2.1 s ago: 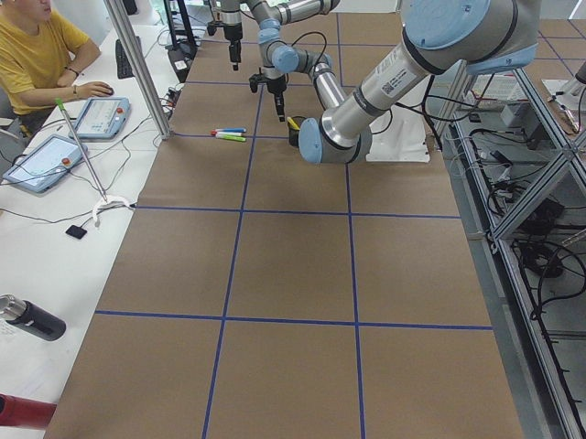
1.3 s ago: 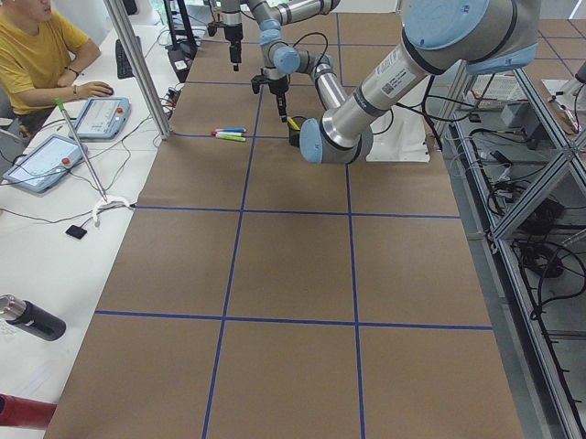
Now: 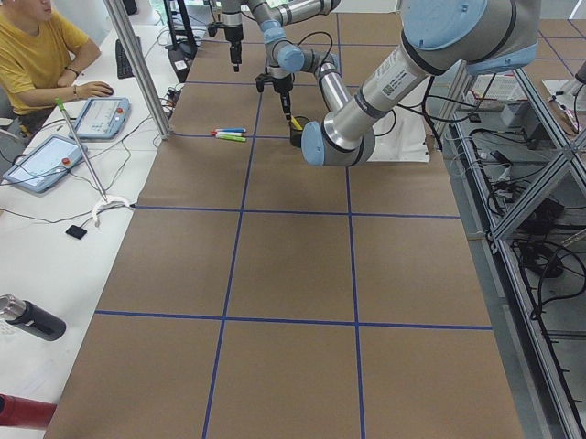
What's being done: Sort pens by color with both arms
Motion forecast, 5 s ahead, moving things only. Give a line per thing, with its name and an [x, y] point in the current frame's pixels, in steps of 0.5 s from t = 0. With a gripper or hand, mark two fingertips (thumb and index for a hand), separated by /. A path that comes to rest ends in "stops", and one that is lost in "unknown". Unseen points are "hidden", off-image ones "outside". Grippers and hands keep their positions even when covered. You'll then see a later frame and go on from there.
yellow marker pen: [299, 128] [290, 118] [281, 109] [268, 102] [236, 109] [205, 116] [201, 126] [212, 136] [218, 142] stops
robot's left gripper: [289, 121]/[289, 119] [292, 111]/[292, 109] [281, 95]/[281, 93] [255, 92]/[255, 89] [221, 95]/[222, 92] [195, 109]/[195, 105] [199, 125]/[200, 122] [213, 134]/[214, 130] [216, 135]/[217, 125] [217, 136]/[219, 120] [218, 138]/[222, 120]

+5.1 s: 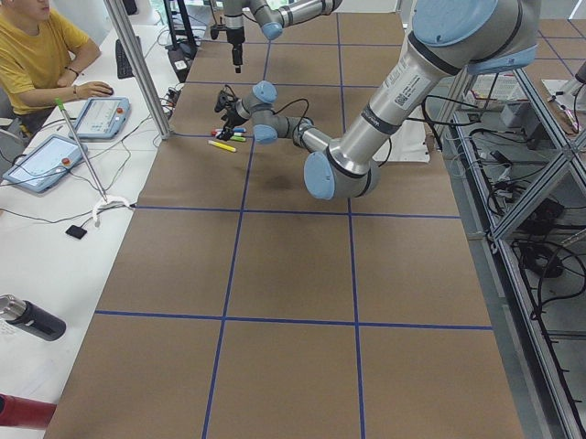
hand on the right: [103, 86]/[113, 90] [98, 81]/[106, 85] [76, 55]/[86, 56] [48, 18]/[59, 15] [47, 13]/[53, 9] [59, 24]/[64, 23] [87, 55]/[93, 58] [95, 64]/[101, 68] stops
robot's left gripper: [218, 138]/[222, 121] [222, 144]/[229, 129] [222, 157]/[232, 143] [200, 198]/[216, 181] [191, 255]/[210, 232] [201, 307]/[218, 277] [214, 321]/[228, 288] [212, 313]/[226, 281] stops
robot's right gripper: [238, 74]/[240, 66] [239, 71]/[240, 64] [244, 58]/[245, 50] [253, 39]/[252, 31] [269, 17]/[267, 9] [284, 7]/outside stops

